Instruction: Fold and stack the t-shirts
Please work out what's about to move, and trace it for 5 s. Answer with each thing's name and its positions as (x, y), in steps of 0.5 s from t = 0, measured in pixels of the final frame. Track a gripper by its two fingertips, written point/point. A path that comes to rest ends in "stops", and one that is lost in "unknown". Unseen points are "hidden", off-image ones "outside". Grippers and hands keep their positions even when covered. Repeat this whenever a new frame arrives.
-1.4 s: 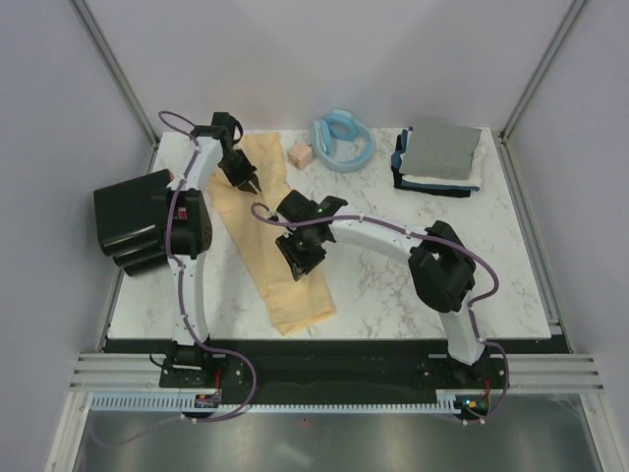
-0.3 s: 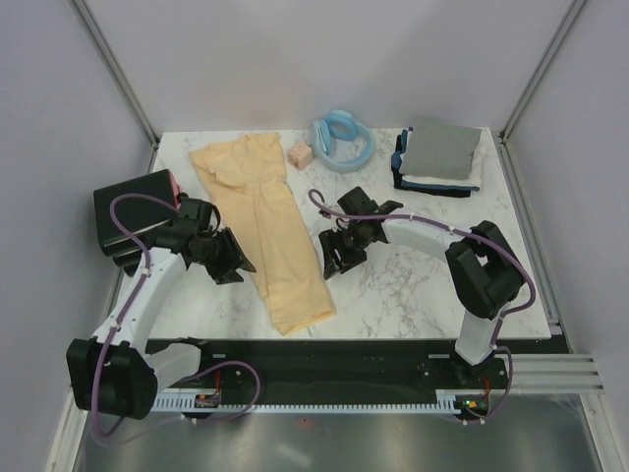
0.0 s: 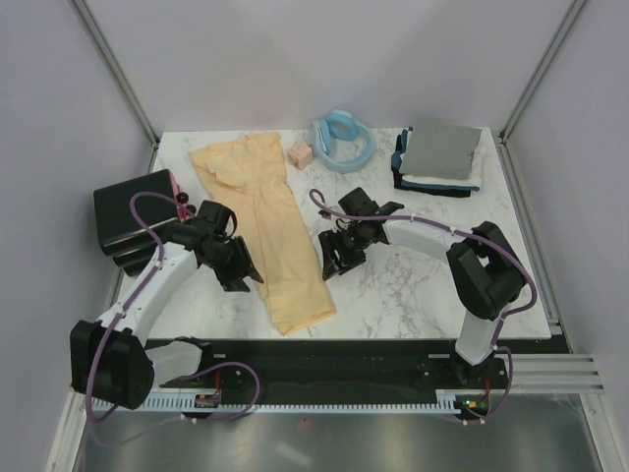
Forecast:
robot's left gripper: (250, 288)/(261, 280) (261, 305)/(274, 299) (268, 319)/(280, 313) (271, 324)/(280, 320) (278, 323)/(278, 323) (289, 300)/(289, 300) (305, 271)/(305, 271) (342, 246)/(342, 246) (367, 269)/(367, 269) (356, 278)/(356, 278) (325, 306)/(325, 306)
robot's right gripper: (324, 278)/(337, 273) (322, 279)/(335, 274) (324, 280)/(338, 274) (327, 277)/(341, 272) (329, 278)/(343, 273) (336, 281)/(351, 276) (355, 272)/(371, 268) (359, 269)/(375, 266) (368, 264)/(385, 262) stops

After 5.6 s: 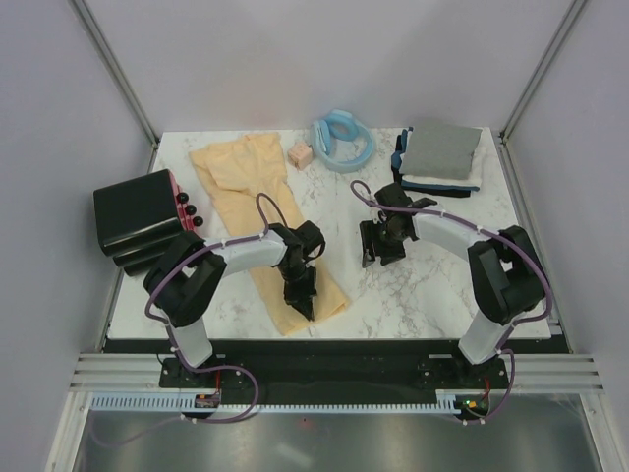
robot's left gripper: (312, 318)/(312, 318) (304, 317)/(304, 317) (298, 286)/(307, 284) (295, 283)/(301, 282) (290, 278)/(296, 278) (283, 275)/(289, 275) (277, 279)/(283, 279) (279, 280)/(283, 280) (283, 282)/(286, 282) (287, 285)/(287, 285) (288, 285)/(288, 285)
robot's right gripper: (364, 265)/(381, 263) (359, 276)/(374, 275) (353, 277)/(369, 277) (343, 284)/(358, 294) (355, 286)/(360, 306) (336, 275)/(346, 294) (337, 288)/(348, 308) (331, 297)/(342, 317) (331, 293)/(342, 312) (332, 284)/(341, 302) (327, 283)/(338, 302)

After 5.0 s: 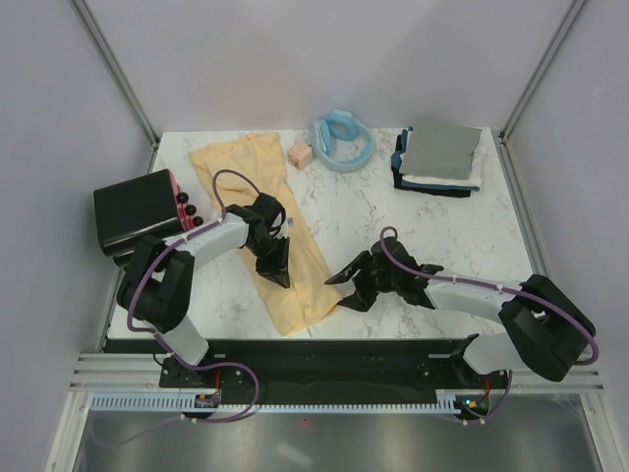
robot's left gripper: (288, 285)/(288, 285) (288, 285)/(288, 285) (290, 285)/(290, 285) (291, 286)/(291, 286) (291, 288)/(291, 288) (302, 296)/(302, 296) (310, 304)/(310, 304) (313, 314)/(313, 314) (311, 318)/(311, 318) (312, 297)/(314, 297) (323, 247)/(324, 247)
robot's right gripper: (327, 283)/(338, 302) (330, 290)/(341, 308) (336, 292)/(346, 310) (334, 288)/(342, 306) (336, 287)/(342, 305) (339, 287)/(346, 304) (343, 288)/(347, 299) (352, 299)/(352, 299) (353, 298)/(354, 300) (362, 257)/(364, 259) (336, 265)/(336, 265)

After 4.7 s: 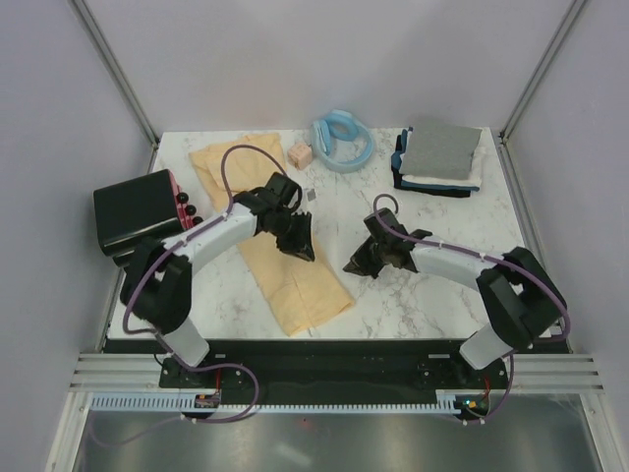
robot's left gripper: (313, 259)/(314, 259) (326, 246)/(326, 246) (316, 248)/(316, 248) (316, 254)/(317, 254) (326, 253)/(326, 253) (322, 256)/(322, 256) (312, 260)/(315, 260) (297, 237)/(306, 235) (262, 310)/(273, 304) (262, 330)/(273, 323) (274, 325)/(284, 318)
robot's right gripper: (346, 268)/(346, 268) (331, 264)/(331, 264) (323, 285)/(323, 285) (325, 292)/(326, 293) (319, 297)/(319, 297) (321, 302)/(322, 303) (333, 297)/(337, 299) (351, 267)/(362, 271) (348, 283)/(357, 287) (344, 284)/(354, 288) (341, 288)/(351, 293)

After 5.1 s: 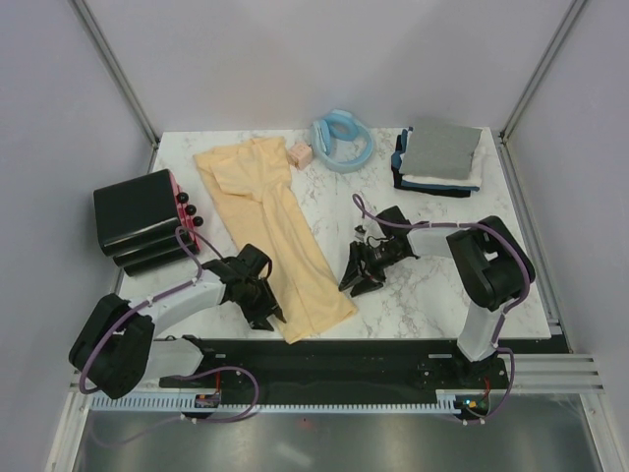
yellow t-shirt: (270, 232) (270, 232) (270, 232) (270, 233) (266, 220) (261, 207) (259, 203) stops
robot's left gripper: (274, 327)/(284, 320) (275, 331)/(286, 324) (281, 332)/(287, 327) (281, 329)/(281, 329) (275, 310)/(275, 310) (261, 271)/(261, 271) (248, 252)/(248, 252) (243, 246)/(243, 246) (241, 237)/(241, 237) (244, 235)/(244, 235) (234, 226)/(237, 225)
robot's right gripper: (340, 289)/(350, 294) (335, 296)/(346, 301) (334, 301)/(342, 305) (340, 305)/(340, 305) (332, 285)/(332, 285) (310, 244)/(310, 244) (296, 223)/(296, 223) (285, 212)/(285, 212) (281, 208)/(281, 208) (280, 211)/(282, 212) (276, 196)/(283, 200)

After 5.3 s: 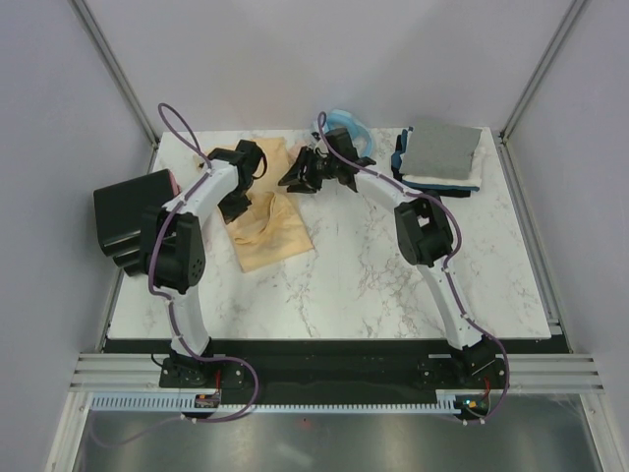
yellow t-shirt: (258, 202) (258, 202) (258, 202) (258, 202) (259, 202) (268, 215) (271, 232) (271, 239) (272, 246) stops
small pink cube: (300, 155) (300, 155) (300, 155) (300, 155) (301, 155) (304, 157) (309, 164) (311, 166) stops
robot's left gripper: (227, 222)/(230, 220) (237, 232)/(241, 231) (258, 254)/(262, 253) (258, 260)/(261, 259) (259, 260)/(259, 260) (265, 276)/(265, 276) (266, 304)/(266, 304) (251, 326)/(251, 326) (244, 300)/(249, 299) (246, 309)/(246, 309) (249, 310)/(249, 310)
robot's right gripper: (280, 185)/(287, 191) (292, 208)/(303, 211) (298, 249)/(310, 248) (286, 235)/(297, 234) (296, 244)/(296, 244) (309, 266)/(309, 266) (315, 302)/(315, 302) (325, 323)/(328, 321) (305, 275)/(312, 272) (293, 282)/(301, 278) (281, 284)/(288, 281)

